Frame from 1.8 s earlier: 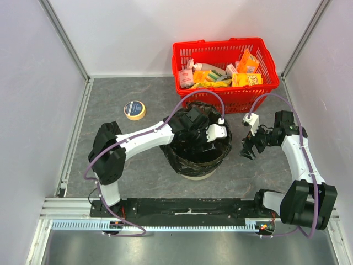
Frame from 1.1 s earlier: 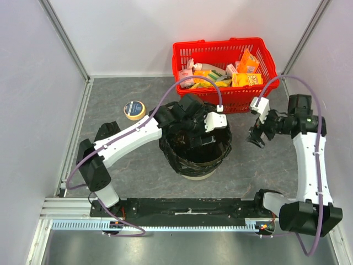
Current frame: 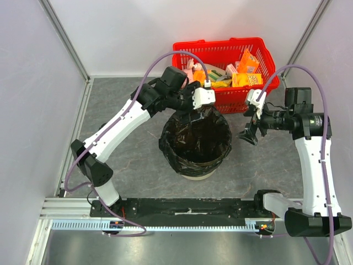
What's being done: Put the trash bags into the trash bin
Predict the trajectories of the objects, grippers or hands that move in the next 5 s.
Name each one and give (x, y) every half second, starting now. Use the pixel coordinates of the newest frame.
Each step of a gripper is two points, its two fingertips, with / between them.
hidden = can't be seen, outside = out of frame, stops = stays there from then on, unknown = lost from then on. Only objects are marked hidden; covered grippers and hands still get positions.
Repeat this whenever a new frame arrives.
robot's left gripper: (195, 101)/(198, 120) (196, 100)/(197, 121) (200, 107)/(199, 126) (192, 99)/(192, 118) (193, 106)/(193, 115) (195, 117)/(195, 118) (196, 116)/(196, 117) (198, 117)/(198, 118) (199, 114)/(199, 115) stops
robot's right gripper: (236, 134)/(243, 115) (233, 138)/(239, 119) (231, 137)/(237, 118) (228, 140)/(234, 120) (215, 142)/(217, 122) (191, 147)/(188, 131) (183, 157)/(178, 144) (184, 165)/(180, 156) (184, 164)/(180, 157) (192, 162)/(190, 156) (196, 161)/(194, 154)

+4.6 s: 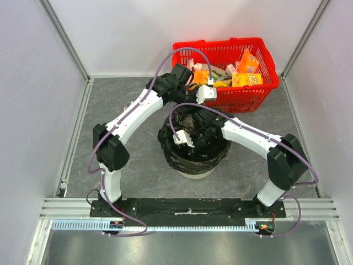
beige trash bin: (195, 146) (195, 146) (196, 147) (196, 147) (196, 147) (196, 146) (198, 141) (200, 139) (205, 147) stops
robot's left gripper: (200, 113)/(200, 114) (202, 114)/(202, 115) (202, 115)/(202, 116) (203, 115)/(203, 116) (204, 116)/(204, 117) (204, 116)/(204, 117) (204, 109)/(204, 110) (208, 108)/(208, 109) (210, 116)/(210, 117) (209, 116)/(209, 117) (203, 113)/(205, 118)
robot's right gripper: (193, 161)/(191, 155) (197, 161)/(195, 155) (199, 157)/(198, 151) (207, 153)/(205, 145) (212, 155)/(210, 145) (214, 157)/(211, 144) (215, 154)/(213, 139) (213, 156)/(211, 140) (203, 149)/(200, 132) (202, 132)/(203, 113) (220, 120)/(225, 100)

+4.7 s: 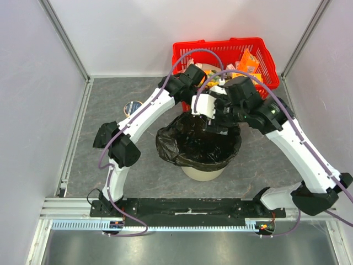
black trash bag liner: (199, 141) (200, 140) (200, 140) (200, 140) (203, 139) (206, 139) stops
robot's left gripper: (206, 115)/(206, 116) (201, 109)/(204, 123) (194, 93)/(200, 111) (165, 116)/(170, 137) (165, 136)/(168, 152) (172, 136)/(175, 150) (176, 138)/(178, 154) (176, 139)/(179, 155) (172, 128)/(176, 147) (149, 113)/(162, 131) (126, 98)/(146, 107)
robot's right gripper: (210, 126)/(213, 106) (224, 120)/(231, 100) (228, 123)/(236, 104) (235, 123)/(246, 105) (241, 126)/(252, 109) (242, 127)/(254, 110) (241, 129)/(253, 112) (241, 129)/(254, 111) (242, 129)/(255, 111) (250, 116)/(269, 102) (264, 97)/(287, 93)

